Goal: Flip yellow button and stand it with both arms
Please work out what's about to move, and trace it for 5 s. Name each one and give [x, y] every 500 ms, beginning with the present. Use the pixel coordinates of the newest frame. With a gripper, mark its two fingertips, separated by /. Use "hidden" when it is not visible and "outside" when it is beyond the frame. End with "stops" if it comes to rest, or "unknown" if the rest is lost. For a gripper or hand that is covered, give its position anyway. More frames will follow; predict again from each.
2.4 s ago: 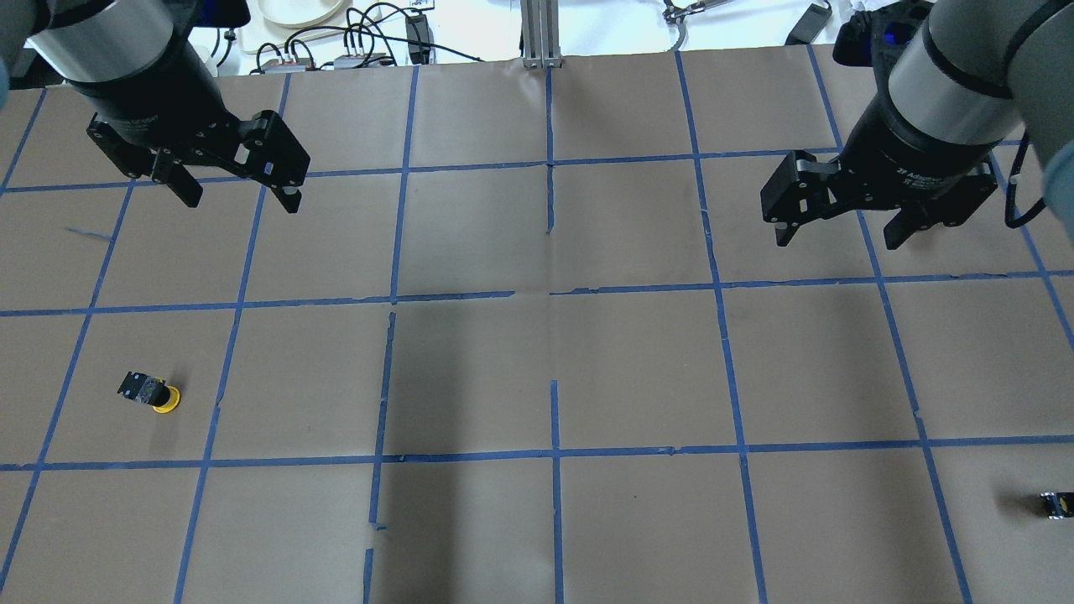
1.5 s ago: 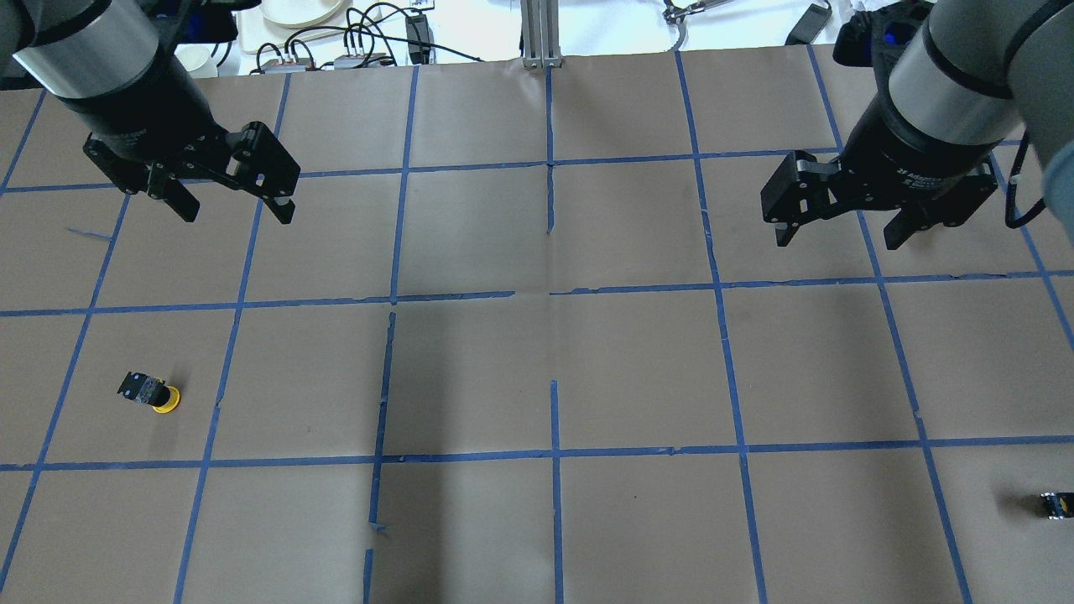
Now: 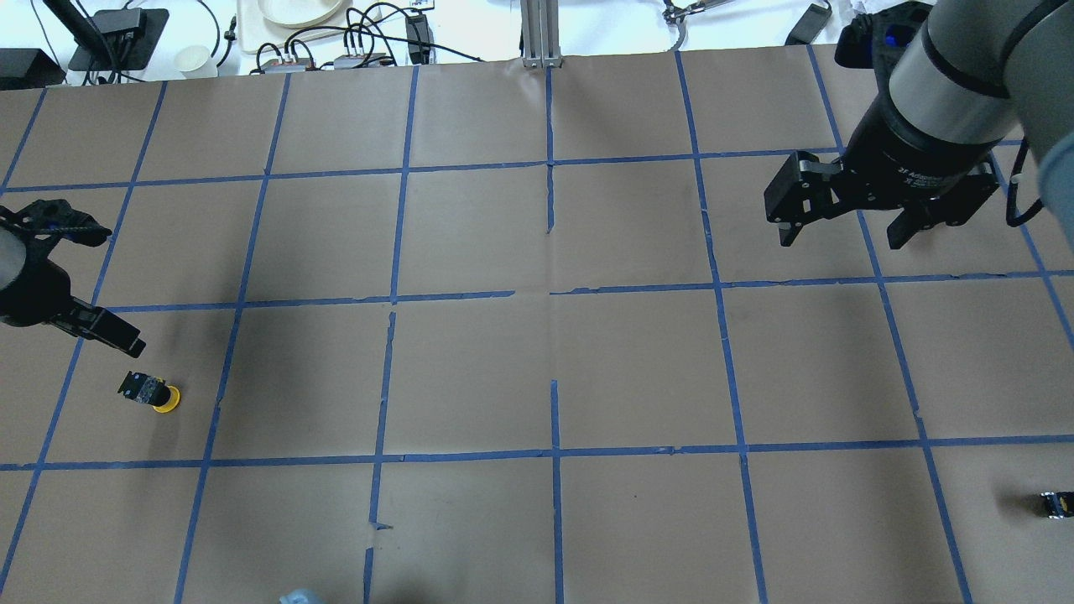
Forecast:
yellow push button: [149, 393] [149, 393] [149, 393] [149, 393] [152, 380] [185, 342] [281, 287] [376, 232] [450, 174] [504, 113] [513, 100]
robot's left gripper: [87, 340]/[141, 359] [99, 368]/[147, 388] [107, 375]/[153, 393] [116, 379]/[155, 393] [130, 381]/[148, 388] [148, 321]/[166, 329] [242, 247]/[261, 250] [374, 217]/[390, 208] [454, 168]/[464, 144] [488, 125]/[494, 94] [494, 99]/[497, 64]
robot's right gripper: [789, 239]/[889, 242] [789, 239]/[889, 242] [801, 236]/[900, 241] [805, 215]/[904, 229] [782, 204]/[876, 231] [754, 193]/[841, 233] [710, 175]/[787, 228] [645, 111]/[694, 193] [621, 83]/[649, 178] [605, 100]/[630, 195] [580, 65]/[601, 169]

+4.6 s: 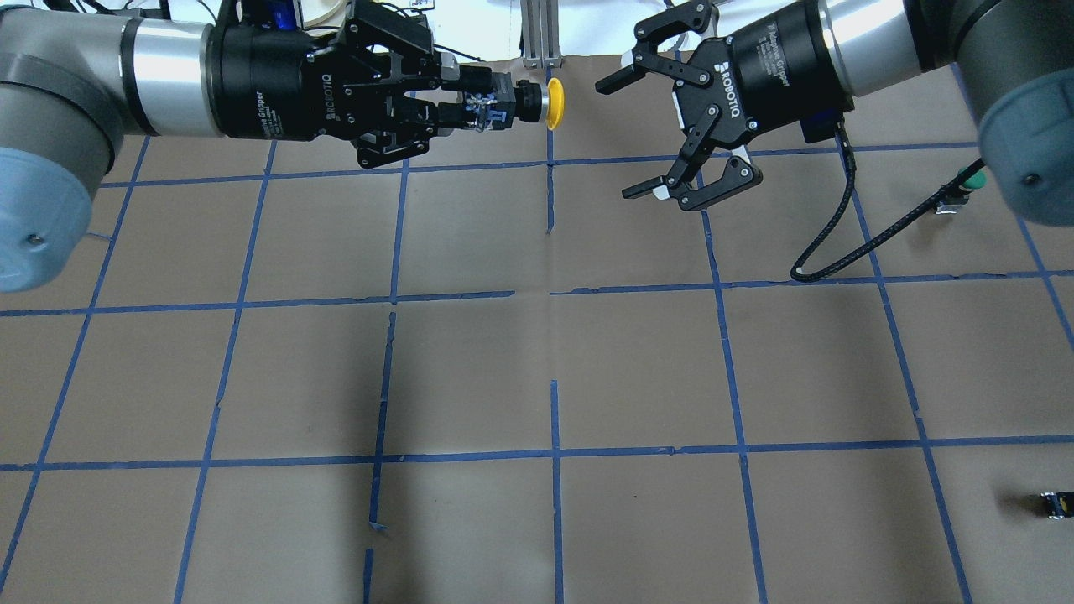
yellow push button: [512, 104] [514, 99] [515, 94] [517, 89] [517, 91] [518, 93] [518, 95] [519, 95] [542, 105] [637, 152] [732, 199]
robot's left gripper: [490, 119]/[495, 87] [494, 98]/[497, 64] [495, 102]/[498, 68] [495, 105]/[498, 72] [497, 109]/[500, 76] [497, 109]/[500, 76] [497, 109]/[500, 76] [497, 110]/[500, 75] [482, 135]/[488, 51] [459, 173]/[481, 98] [383, 205]/[433, 157]
robot's right gripper: [601, 97]/[626, 193] [577, 59]/[597, 164] [553, 35]/[570, 147] [540, 42]/[557, 148] [535, 67]/[545, 137] [536, 78]/[545, 139] [534, 81]/[541, 130] [537, 79]/[543, 128] [542, 77]/[549, 125] [626, 61]/[632, 107] [721, 164]/[745, 193]

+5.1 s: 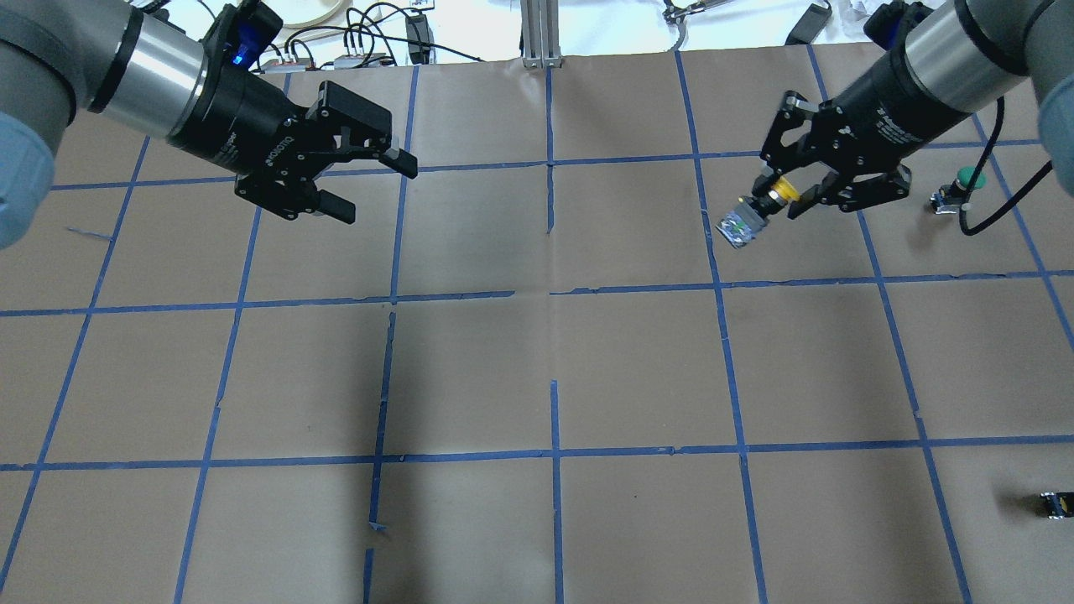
yellow push button: [757, 211] [878, 252] [925, 266] [992, 286] [1002, 298] [1008, 315] [1008, 324] [1002, 324] stops
robot's left gripper: [361, 214]/[417, 171] [267, 246]/[343, 224] [248, 211]/[335, 220] [224, 182]/[307, 190] [211, 185]/[296, 186] stops
robot's right gripper: [753, 189]/[783, 210] [873, 239]/[908, 239] [953, 262]/[985, 252] [997, 281]/[1026, 269] [1012, 306]/[1038, 293] [1019, 318]/[1044, 307] [1011, 319]/[1036, 308] [1008, 318]/[1033, 307] [1007, 320]/[1035, 307] [1005, 322]/[1044, 305] [1015, 317]/outside

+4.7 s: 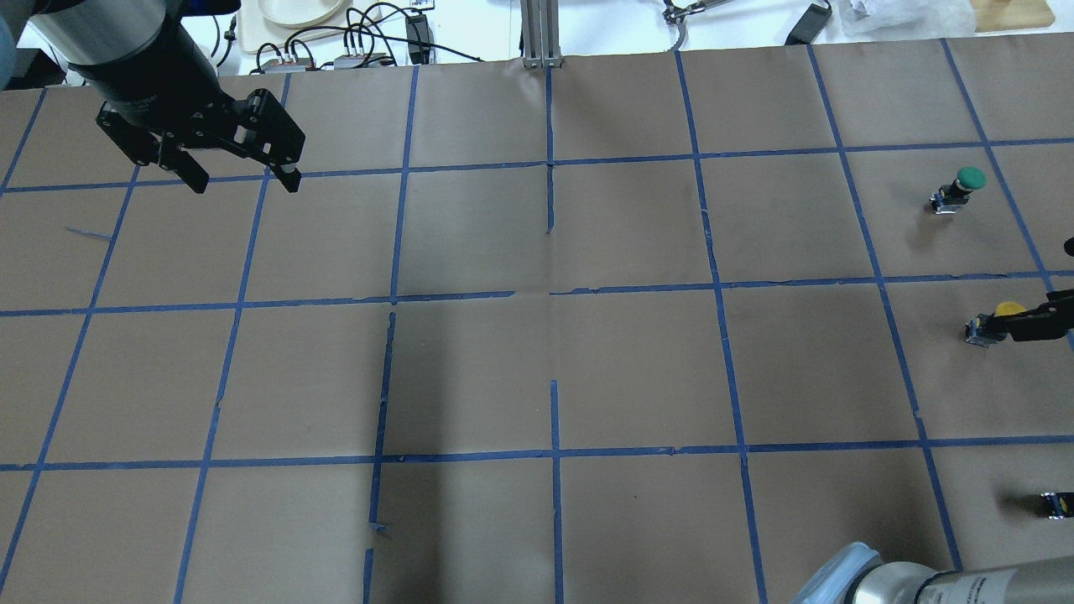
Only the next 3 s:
robot's right gripper: [1006, 323]/[1055, 301] [1024, 302]/outside [1028, 246]/outside [998, 185]/outside [865, 201]/[970, 220] [788, 229]/[889, 238] [785, 226]/[886, 232]

